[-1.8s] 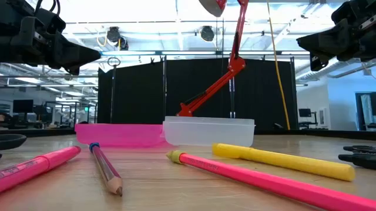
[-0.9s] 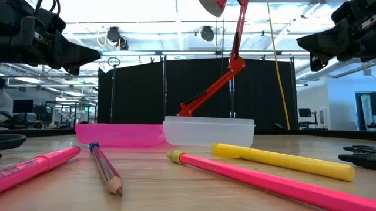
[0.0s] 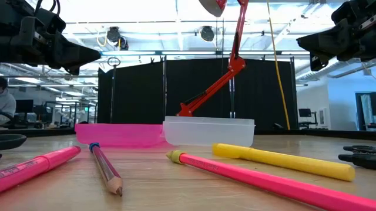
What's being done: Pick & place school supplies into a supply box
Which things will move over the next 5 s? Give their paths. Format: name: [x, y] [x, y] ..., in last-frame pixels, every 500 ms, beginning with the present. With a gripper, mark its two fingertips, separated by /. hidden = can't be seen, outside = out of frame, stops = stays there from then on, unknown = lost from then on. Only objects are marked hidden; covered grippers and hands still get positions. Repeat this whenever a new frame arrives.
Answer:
robot's left gripper: [101, 56]/[99, 54] [101, 56]/[99, 54] [101, 56]/[99, 54] [101, 56]/[99, 54] [101, 56]/[99, 54] [100, 55]/[97, 52] [98, 35]/[95, 29] [111, 17]/[111, 14] [36, 39]/[37, 38] outside outside/[11, 118]

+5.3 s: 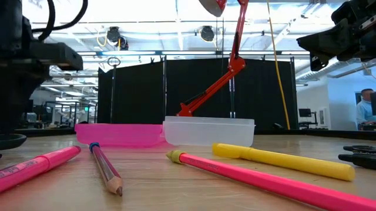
black-handled scissors: [9, 141] [9, 141] [2, 138] [68, 75] [153, 64] [210, 99] [212, 116] [210, 118] [207, 121] hidden hidden
robot's left gripper: outside/[5, 138] outside outside [59, 88]/[66, 86] [178, 70]/[184, 67] [220, 114]/[225, 112] [214, 117]/[219, 116] [209, 121]/[214, 120] [206, 122]/[211, 121] [204, 121]/[218, 120] [196, 33]/[197, 33]

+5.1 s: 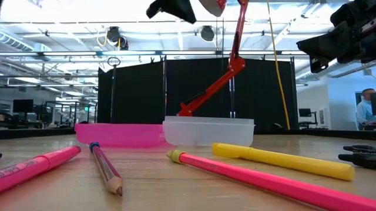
black pen with clip: [364, 149] [364, 149] [364, 149] [364, 149] [364, 149] [364, 149] [364, 149] [364, 149] [364, 149] [360, 152] [349, 118]
robot's left gripper: [197, 23]/[197, 23] [162, 42]/[162, 41] [119, 43]/[119, 43] [89, 42]/[89, 42] [103, 58]/[103, 58] [106, 50]/[104, 50] [106, 53]/[104, 53] stops
robot's right gripper: [304, 53]/[304, 53] [304, 56]/[304, 56] [300, 58]/[300, 58] [299, 65]/[299, 65] [288, 31]/[288, 31] outside outside outside outside outside outside

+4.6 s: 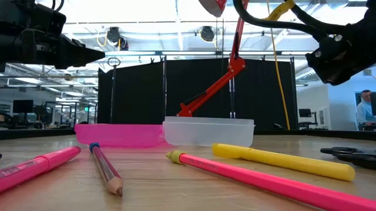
black pen with clip: [358, 152] [347, 109] [259, 88] [189, 70] hidden hidden hidden hidden hidden hidden hidden
robot's left gripper: [105, 55]/[104, 55] [105, 55]/[104, 55] [106, 55]/[104, 55] [106, 55]/[104, 55] [106, 55]/[105, 55] [106, 55]/[104, 55] [105, 58]/[104, 58] [105, 58]/[104, 58] [106, 49]/[105, 49] [106, 49]/[105, 49] [104, 67]/[103, 66]
robot's right gripper: outside outside [267, 44]/[269, 46] [189, 92]/[191, 94] [197, 133]/[200, 134] [196, 131]/[203, 134] [212, 80]/[217, 83] [265, 17]/[265, 17] outside outside [299, 7]/[299, 7]

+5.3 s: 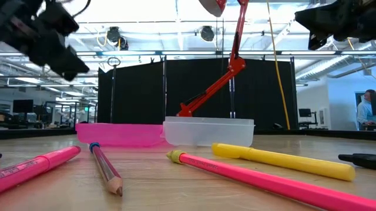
dark pen: [0, 155] [0, 155] [0, 155] [0, 155] [0, 155] hidden hidden [115, 48] [202, 62] hidden hidden
robot's left gripper: [89, 71]/[87, 69] [73, 54]/[69, 51] outside outside outside outside outside [120, 44]/[115, 47] [210, 62]/[207, 65] [204, 122]/[200, 124] [196, 131]/[192, 132]
robot's right gripper: [299, 9]/[299, 9] [300, 9]/[300, 9] [301, 15]/[301, 15] [301, 12]/[301, 12] [301, 14]/[301, 14] [301, 17]/[301, 17] [299, 21]/[299, 21] [298, 24]/[298, 24] [298, 25]/[298, 25] stops

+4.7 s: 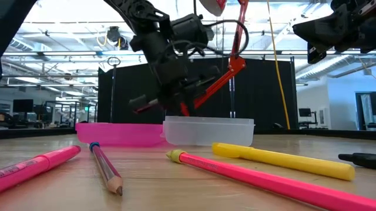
clear supply box with pink lid: [168, 132] [165, 132] [164, 132] [162, 132] stops
robot's left gripper: [197, 130]/[193, 132] [197, 130]/[191, 133] [204, 89]/[189, 98] [100, 54]/[98, 54] [105, 24]/[104, 24] [78, 10]/[78, 10] [77, 26]/[77, 26] [93, 42]/[91, 41] [93, 44]/[92, 42] [97, 34]/[95, 32] [97, 32]/[95, 31]
robot's right gripper: [298, 27]/[298, 27] [297, 28]/[297, 28] [297, 27]/[297, 27] [297, 27]/[297, 27] [297, 30]/[297, 30] [296, 31]/[296, 31] [296, 33]/[296, 33] [272, 13]/[272, 13] outside outside outside

